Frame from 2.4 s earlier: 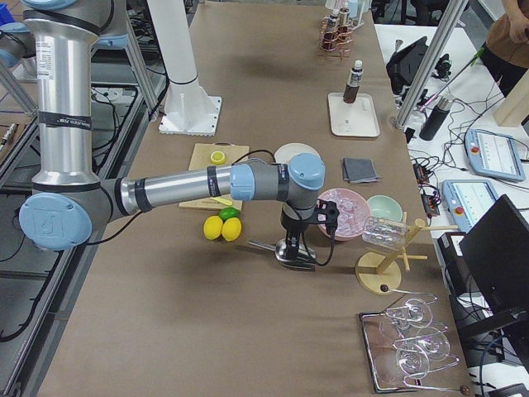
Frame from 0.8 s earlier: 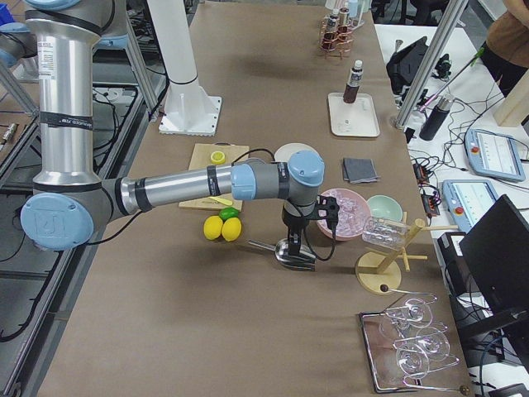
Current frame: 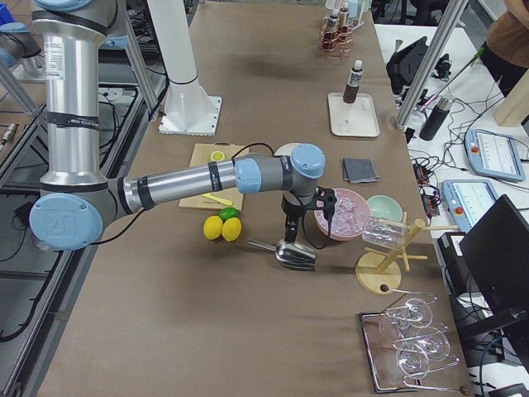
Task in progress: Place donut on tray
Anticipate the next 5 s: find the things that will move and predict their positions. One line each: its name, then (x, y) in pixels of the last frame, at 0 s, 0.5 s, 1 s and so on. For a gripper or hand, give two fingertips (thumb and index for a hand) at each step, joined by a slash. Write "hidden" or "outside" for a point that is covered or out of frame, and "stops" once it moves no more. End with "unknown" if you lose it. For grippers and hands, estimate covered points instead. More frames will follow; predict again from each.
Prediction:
yellow glazed donut: hidden hidden hidden (300, 169) (300, 169) (301, 169) (302, 170) (300, 170) (298, 169) (297, 168) (320, 150)
round white plate: (297, 161) (297, 161) (297, 161) (297, 161) (297, 161) (297, 162) (298, 162) (296, 162) (294, 161) (292, 160) (315, 143)
black robot gripper: (289, 242)/(291, 237) (290, 222)/(292, 217) (290, 202)/(293, 197) (291, 185)/(293, 179) (290, 185)/(293, 180) (288, 187)/(290, 182) (285, 189)/(287, 184) (286, 186)/(288, 182) (287, 183)/(290, 180) (289, 179)/(291, 177) (312, 161)/(315, 159)
human hand: outside outside outside outside outside outside (525, 33)/(522, 44) (509, 38)/(504, 46) (491, 43)/(486, 49) (474, 49)/(468, 52) (474, 49)/(468, 52)

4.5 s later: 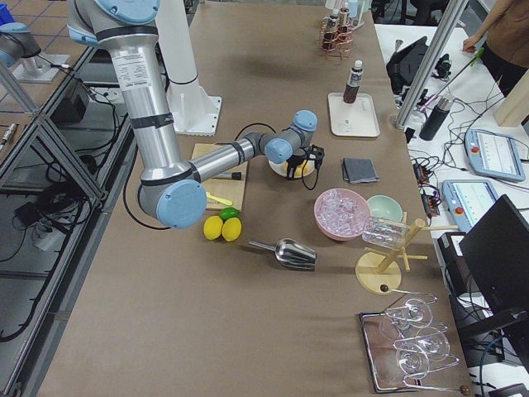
yellow glazed donut: (297, 168) (320, 150) (342, 133) (357, 118) (358, 107) (355, 111) (352, 115) (353, 119) (355, 122) (355, 123) hidden
round white plate: (292, 160) (315, 143) (337, 126) (352, 111) (350, 100) (349, 105) (348, 109) (350, 113) (353, 117) stops
black robot gripper: (288, 179)/(291, 177) (312, 161)/(314, 159) (335, 143)/(338, 141) (351, 127)/(354, 125) (353, 118)/(355, 115) (351, 122)/(353, 119) (348, 125)/(351, 124) (350, 128)/(353, 126) (353, 130)/(356, 129) (356, 126)/(360, 123) (348, 150)/(353, 146)

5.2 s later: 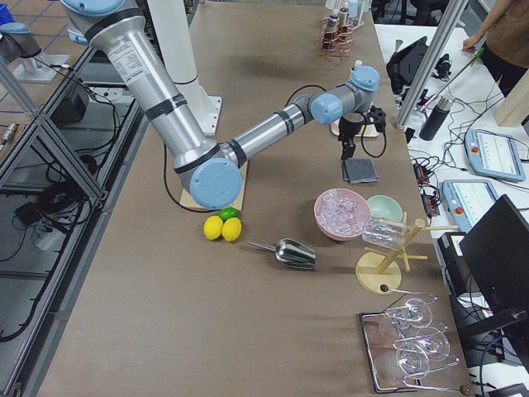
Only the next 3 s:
black robot gripper: (344, 160)/(350, 156) (323, 208)/(328, 203) (303, 255)/(306, 250) (298, 268)/(300, 263) (294, 276)/(296, 271) (290, 279)/(292, 274) (288, 281)/(290, 276)

